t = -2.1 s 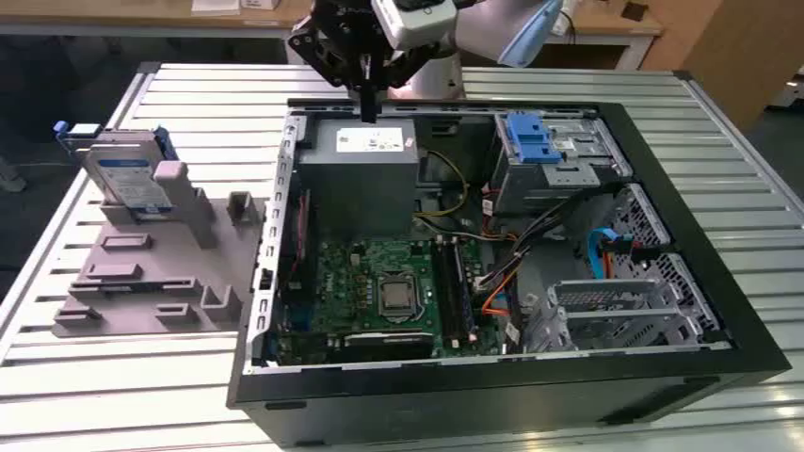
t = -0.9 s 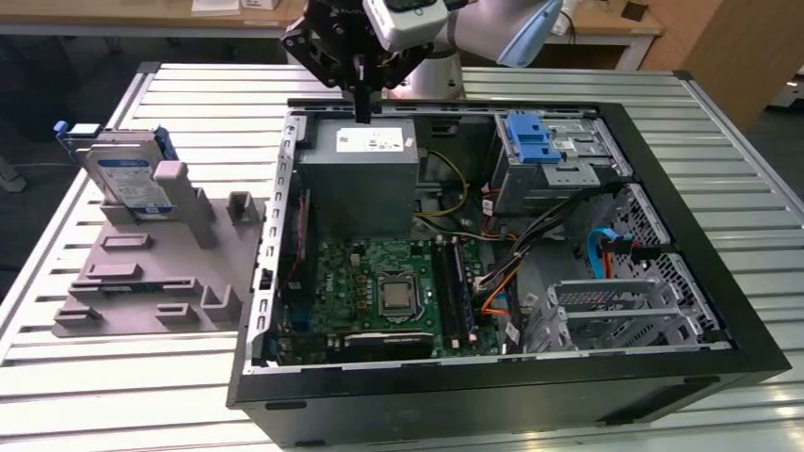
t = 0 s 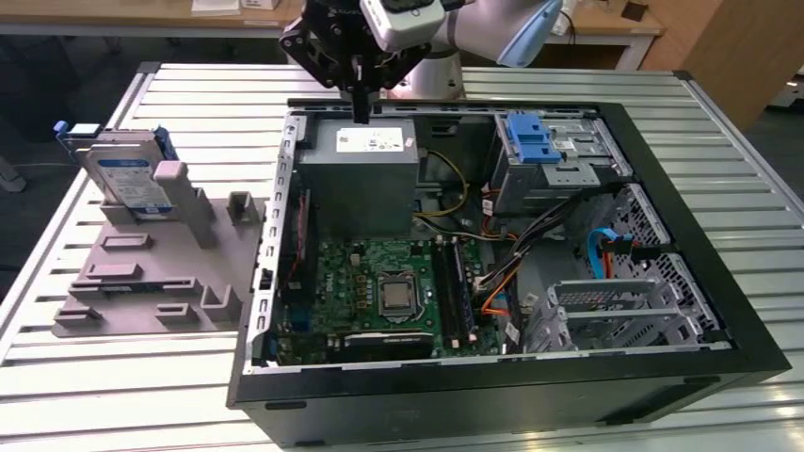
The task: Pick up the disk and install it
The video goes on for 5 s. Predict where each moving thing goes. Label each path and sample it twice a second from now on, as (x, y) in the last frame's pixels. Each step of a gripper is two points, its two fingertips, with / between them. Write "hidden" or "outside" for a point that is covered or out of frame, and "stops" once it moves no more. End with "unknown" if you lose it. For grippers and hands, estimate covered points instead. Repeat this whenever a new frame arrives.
gripper: (358, 121)/(357, 121) (356, 122)/(355, 122) (349, 125)/(348, 125) (349, 125)/(348, 125) (348, 126)/(347, 126) (347, 126)/(347, 126) (347, 127)/(346, 127) (344, 131)/(344, 131) (342, 131)/(341, 131) stops

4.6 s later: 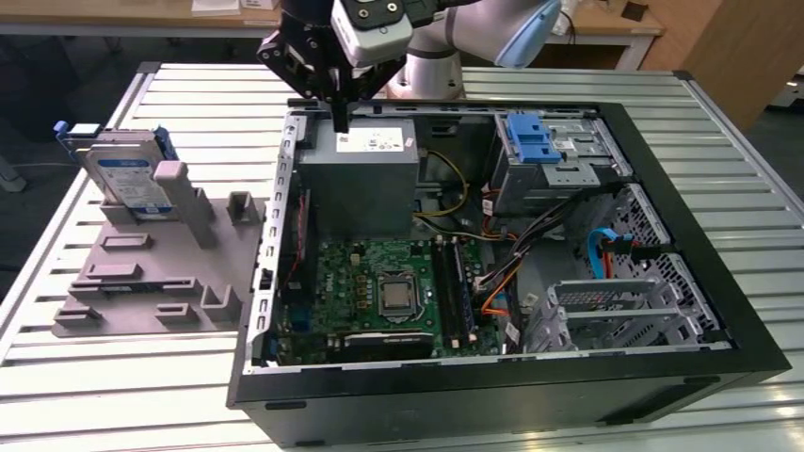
gripper: (338, 131)/(337, 131) (336, 131)/(336, 131) (330, 133)/(329, 133) (328, 134)/(328, 134) (328, 134)/(327, 134) (324, 134)/(324, 134) (307, 133)/(306, 133) (286, 131)/(285, 131) (264, 132)/(263, 132) (242, 133)/(241, 133) (216, 133)/(216, 133)

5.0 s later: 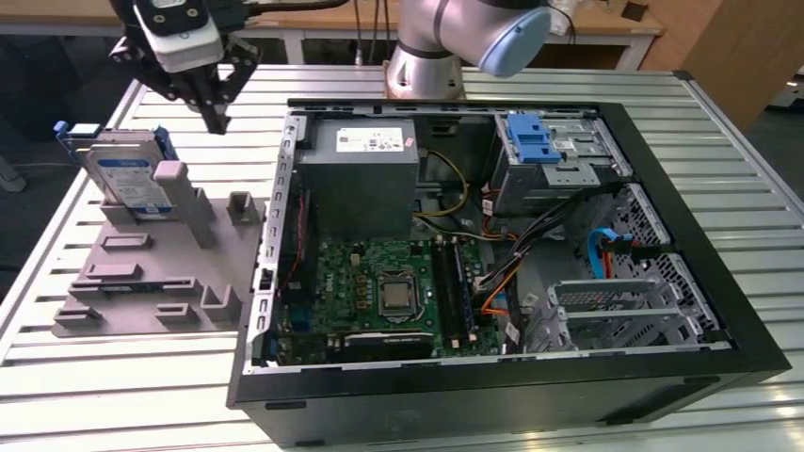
gripper: (216, 133)/(216, 133) (197, 133)/(196, 133) (176, 134)/(175, 134) (155, 135)/(155, 135) (140, 135)/(139, 135) (140, 135)/(139, 135) (135, 135)/(135, 135) (117, 134)/(117, 134) (96, 133)/(95, 133) (80, 129)/(80, 129) (79, 129)/(78, 129)

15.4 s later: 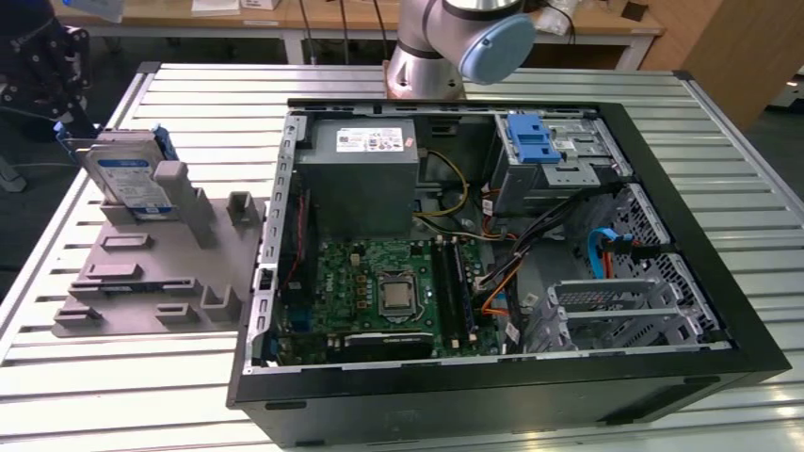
gripper: (77, 136)/(76, 136) (66, 136)/(66, 136) (66, 133)/(65, 134) (67, 130)/(63, 134) (71, 124)/(57, 139) (75, 118)/(53, 144) (85, 121)/(61, 149) (88, 127)/(66, 156) (88, 133)/(67, 162) (92, 137)/(71, 165) (95, 139)/(75, 168)

